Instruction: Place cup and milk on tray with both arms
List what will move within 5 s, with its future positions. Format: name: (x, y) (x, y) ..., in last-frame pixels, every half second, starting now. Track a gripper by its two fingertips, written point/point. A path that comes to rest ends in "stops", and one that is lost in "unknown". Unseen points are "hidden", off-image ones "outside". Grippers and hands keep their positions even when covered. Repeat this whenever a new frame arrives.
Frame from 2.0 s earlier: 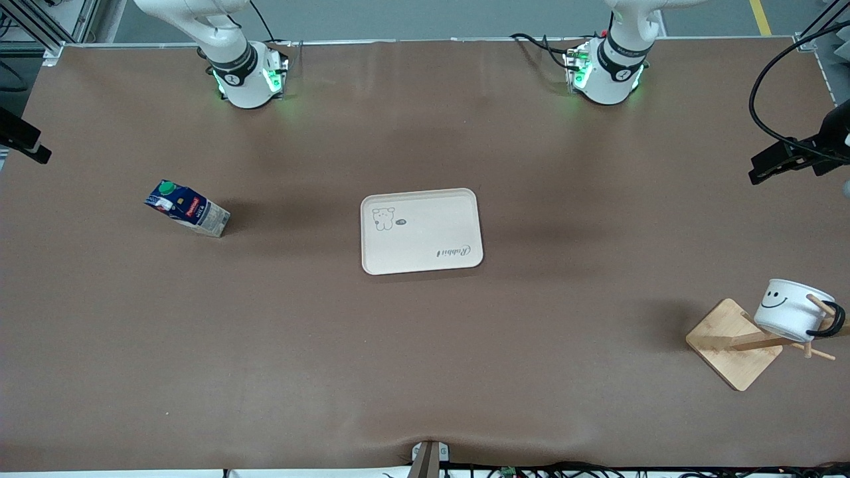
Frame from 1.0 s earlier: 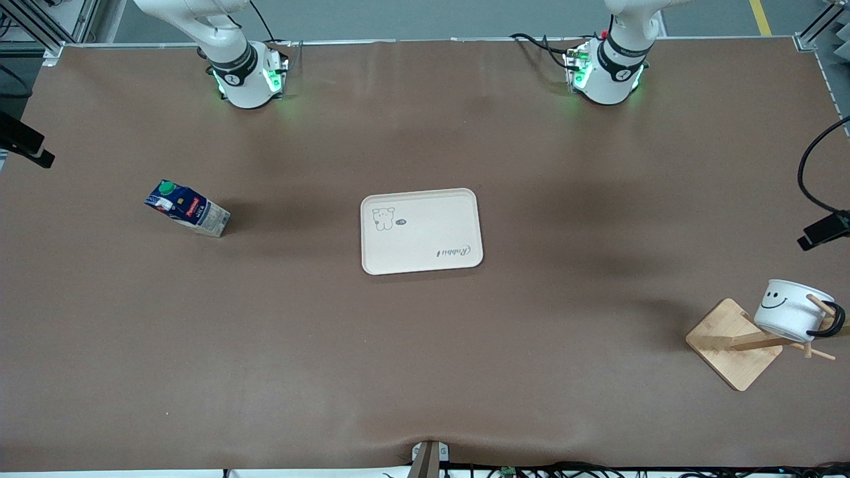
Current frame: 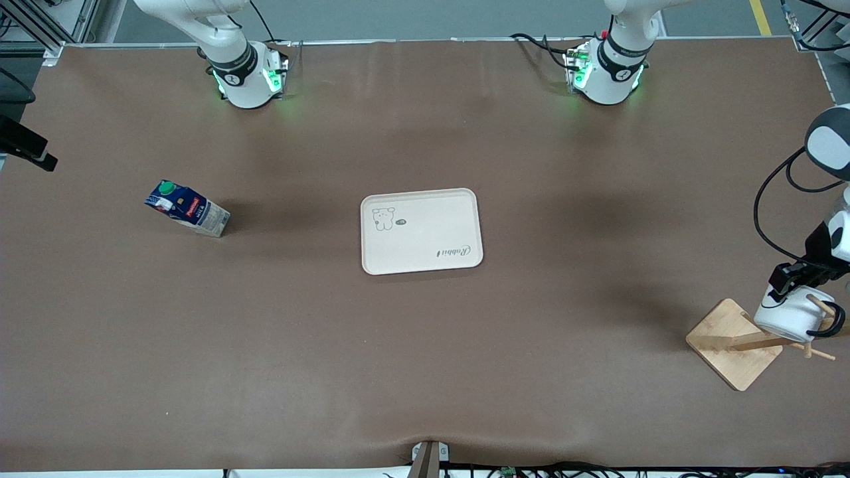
white smiley mug: (796, 311) (796, 312) (762, 300) (675, 272) (569, 255) hidden hidden hidden hidden (454, 219) (454, 219)
blue and white milk carton: (189, 208) (189, 208) (189, 208) (189, 208) (189, 208) (189, 208) (189, 208) (189, 208) (190, 208) (193, 208) (229, 222)
robot's left gripper: (778, 298)/(803, 292) (775, 300)/(779, 299) (747, 288)/(751, 287) (661, 258)/(665, 257) (545, 242)/(549, 241) (462, 229)/(465, 228) (439, 221)/(442, 220) (434, 212)/(437, 211) (434, 216)/(444, 213) (472, 245)/(511, 233) (622, 232)/(671, 217)
robot's right gripper: outside/(53, 166) (12, 169)/(69, 174) (31, 189)/(85, 195) (33, 204)/(87, 210) (48, 217)/(99, 223) (65, 217)/(111, 225) (88, 211)/(130, 219) (124, 206)/(161, 213) (142, 192)/(177, 198) (161, 197)/(185, 202) (151, 206)/(174, 212)

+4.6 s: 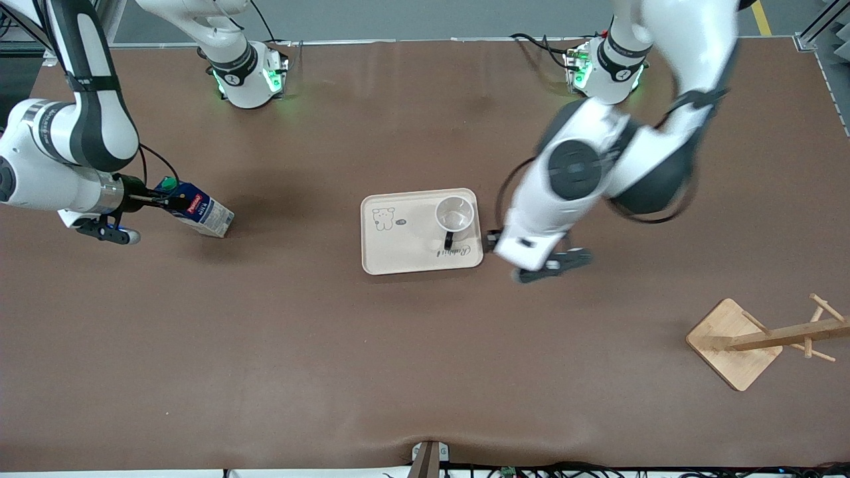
blue and white milk carton: (194, 208) (235, 224) (282, 236) (353, 223) (368, 218) (381, 220) stops
robot's left gripper: (493, 246)/(535, 233) (634, 225)/(684, 210) (733, 181)/(796, 169) (761, 159)/(824, 148) (761, 154)/(824, 143) (754, 153)/(816, 143) (749, 152)/(810, 143) (737, 151)/(796, 144) (734, 150)/(793, 143) (733, 147)/(792, 140) (739, 134)/(800, 128)
robot's right gripper: (163, 197)/(186, 203) (152, 211)/(175, 216) (260, 225)/(284, 227) (333, 215)/(358, 217) (350, 211)/(375, 212) (355, 209)/(393, 211) (361, 219)/(402, 219) (323, 236)/(369, 237) (317, 215)/(368, 212) (298, 195)/(351, 191) (263, 173)/(321, 170)

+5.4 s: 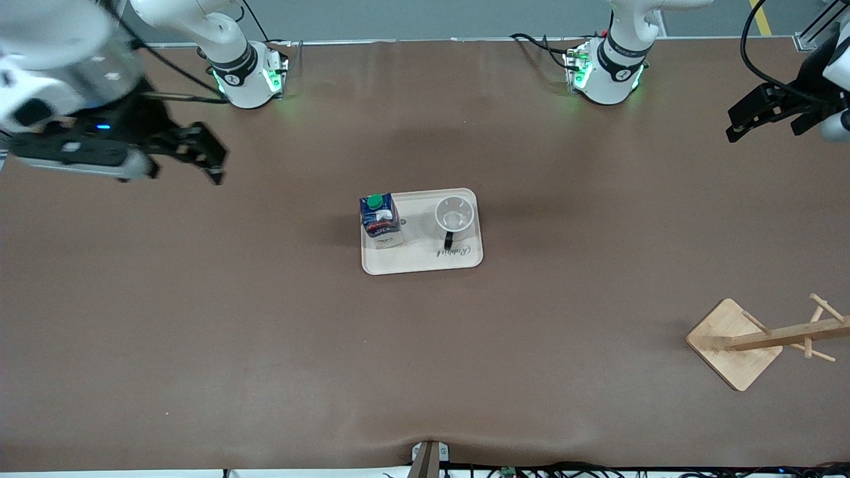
robot's left gripper: (732, 136)/(792, 130) (736, 137)/(796, 129) (750, 142)/(813, 136) (760, 141)/(822, 138) (760, 136)/(823, 134) (760, 137)/(823, 135) (765, 136)/(829, 134) stops
robot's right gripper: (161, 174)/(220, 180) outside/(27, 174) outside/(39, 177) (27, 148)/(72, 162) (3, 144)/(49, 159) outside/(39, 156) stops

